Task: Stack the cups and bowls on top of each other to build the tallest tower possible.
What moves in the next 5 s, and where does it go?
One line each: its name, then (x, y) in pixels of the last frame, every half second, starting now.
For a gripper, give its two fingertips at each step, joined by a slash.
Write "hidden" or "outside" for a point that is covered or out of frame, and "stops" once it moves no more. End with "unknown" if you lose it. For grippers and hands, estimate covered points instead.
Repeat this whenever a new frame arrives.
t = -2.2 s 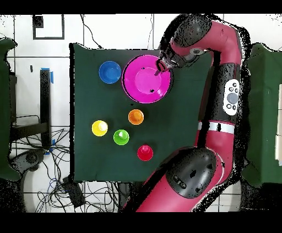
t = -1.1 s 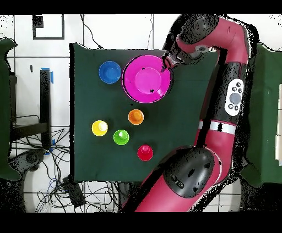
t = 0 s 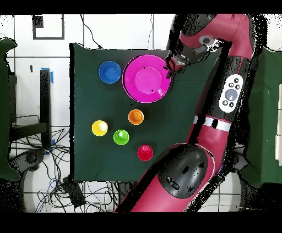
gripper: (170, 77)/(177, 73) (167, 80)/(175, 77) (166, 81)/(174, 78) (170, 80)/(178, 77) (176, 86)/(183, 81) (190, 116)/(195, 109) (180, 160)/(186, 149) (158, 179)/(166, 170) (156, 197)/(165, 189) (148, 209)/(157, 202) (140, 211)/(148, 204)

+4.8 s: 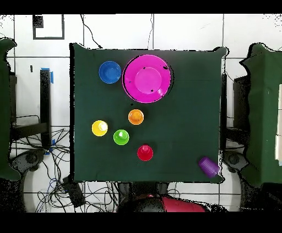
gripper: (143, 211)/(152, 204) (140, 212)/(147, 205) (144, 206)/(151, 199) (143, 206)/(150, 200) (142, 207)/(148, 201) (143, 197)/(150, 192) (147, 191)/(154, 186) (154, 190)/(160, 185) (160, 191)/(166, 186) (160, 187)/(166, 182) (160, 186)/(166, 182)

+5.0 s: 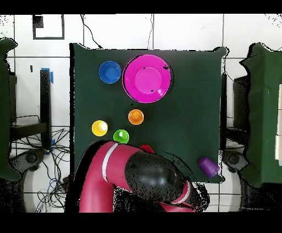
gripper: (160, 186)/(166, 182) (157, 188)/(163, 183) (153, 188)/(159, 183) (148, 188)/(155, 183) (142, 189)/(149, 185) (139, 191)/(146, 187) (136, 192)/(143, 187) (134, 193)/(141, 188) (133, 190)/(140, 185) (132, 188)/(139, 183) (132, 187)/(139, 182)

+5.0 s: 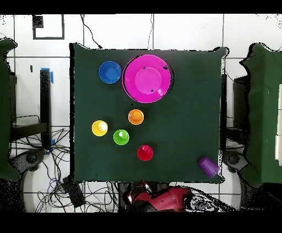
gripper: (132, 187)/(139, 182) (133, 185)/(140, 181) (134, 186)/(141, 181) (136, 187)/(143, 182) (138, 188)/(144, 183) (138, 188)/(144, 183) (138, 188)/(144, 183) (138, 188)/(144, 183) (138, 185)/(144, 180) stops

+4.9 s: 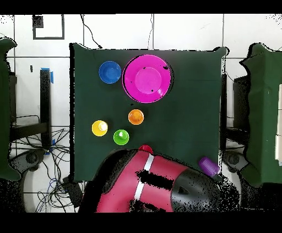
gripper: (138, 185)/(144, 180) (138, 182)/(145, 177) (140, 178)/(146, 173) (140, 174)/(146, 170) (140, 171)/(146, 167) (140, 168)/(147, 164) (141, 166)/(148, 162) (140, 167)/(147, 163) (139, 166)/(146, 162) (138, 164)/(146, 160) (140, 162)/(148, 158)

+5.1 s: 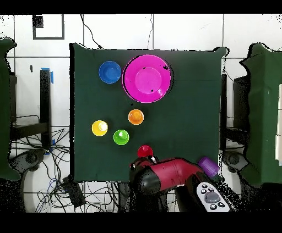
gripper: (140, 161)/(147, 157) (138, 158)/(146, 154) (135, 157)/(143, 153) (135, 151)/(144, 148) (135, 147)/(143, 143) (134, 144)/(142, 141) (134, 145)/(141, 141) (136, 147)/(144, 143) (139, 148)/(146, 144) (140, 157)/(148, 153) (138, 166)/(145, 162)

